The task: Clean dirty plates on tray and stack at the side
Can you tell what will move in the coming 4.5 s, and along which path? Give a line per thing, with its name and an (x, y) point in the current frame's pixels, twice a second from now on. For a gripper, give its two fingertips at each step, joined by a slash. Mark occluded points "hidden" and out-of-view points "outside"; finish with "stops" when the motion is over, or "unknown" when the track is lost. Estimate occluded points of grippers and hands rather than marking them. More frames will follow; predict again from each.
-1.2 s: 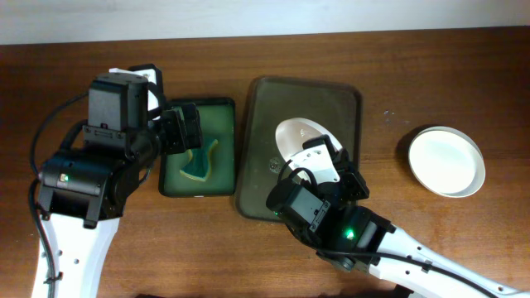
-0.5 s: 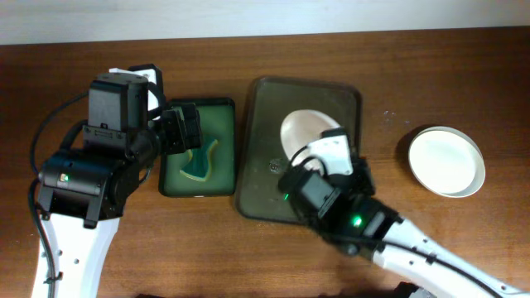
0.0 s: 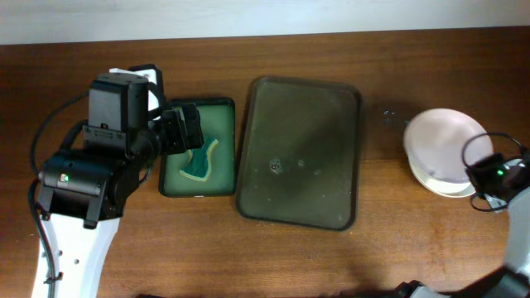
white plate: (447, 145) (447, 159) stops
robot's left gripper: (146, 122)/(197, 115) (146, 122)/(197, 115) (146, 122)/(197, 115) (146, 122)/(197, 115) (147, 122)/(197, 115) (131, 136)/(184, 129) (119, 181)/(165, 170) (128, 194)/(169, 183) stops
robot's right gripper: (473, 176)/(473, 176) (434, 126)/(447, 141) (299, 175)/(337, 151) (361, 175)/(406, 168) (358, 183)/(399, 178) stops

